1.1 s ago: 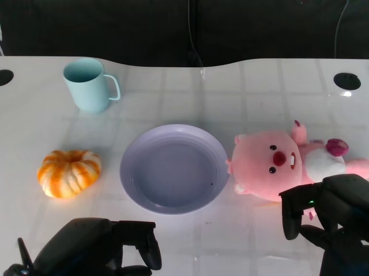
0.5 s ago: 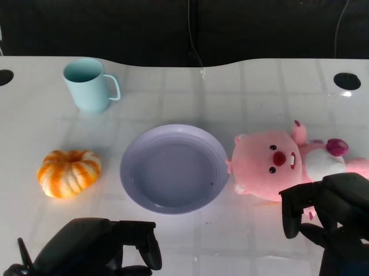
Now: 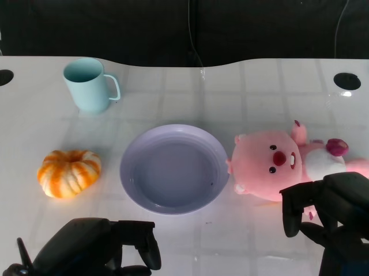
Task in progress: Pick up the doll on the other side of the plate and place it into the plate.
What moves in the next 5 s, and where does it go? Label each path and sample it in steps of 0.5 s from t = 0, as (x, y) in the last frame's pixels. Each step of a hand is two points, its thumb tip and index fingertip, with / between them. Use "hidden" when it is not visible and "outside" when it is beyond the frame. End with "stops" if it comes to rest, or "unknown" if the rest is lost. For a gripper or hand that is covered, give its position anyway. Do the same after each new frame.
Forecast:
pink plush doll: (291, 166) (291, 166) (291, 163) (292, 160) (292, 157) (291, 149) (291, 141) (285, 131) (260, 121) (204, 118) (187, 138)
left robot hand: (149, 271)/(156, 267) (147, 271)/(155, 267) (147, 273)/(155, 269) (147, 274)/(156, 271) (148, 275)/(156, 273) (148, 275)/(157, 274) (149, 275)/(158, 275) (149, 275)/(158, 275) (151, 275)/(160, 275) (159, 275)/(168, 275) (164, 275)/(172, 274)
right robot hand: (301, 225)/(290, 235) (298, 197)/(276, 168) (302, 191)/(284, 156) (305, 187)/(292, 147) (308, 182)/(300, 139) (308, 172)/(301, 134) (308, 163)/(302, 129) (305, 150)/(297, 117) (282, 139)/(271, 101) (228, 132)/(214, 93) (209, 142)/(191, 99)

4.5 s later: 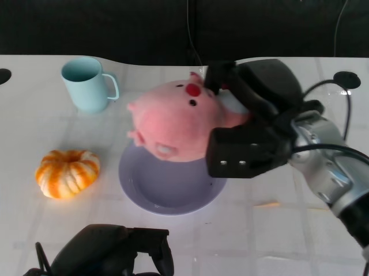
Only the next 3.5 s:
pink plush doll: (201, 117) (186, 140) (171, 162) (168, 166) stops
left robot hand: (160, 275)/(168, 275) (164, 275)/(173, 274) (169, 274)/(177, 271) (170, 273)/(178, 271) (170, 273)/(178, 270) (170, 272)/(178, 270) (164, 271)/(172, 269) (155, 271)/(163, 267)
right robot hand: (225, 131)/(210, 92) (208, 143)/(189, 99) (191, 154)/(169, 107) (217, 165)/(195, 124) (253, 176)/(232, 144) (286, 190)/(264, 171) (301, 219)/(280, 227) (291, 221)/(276, 228)

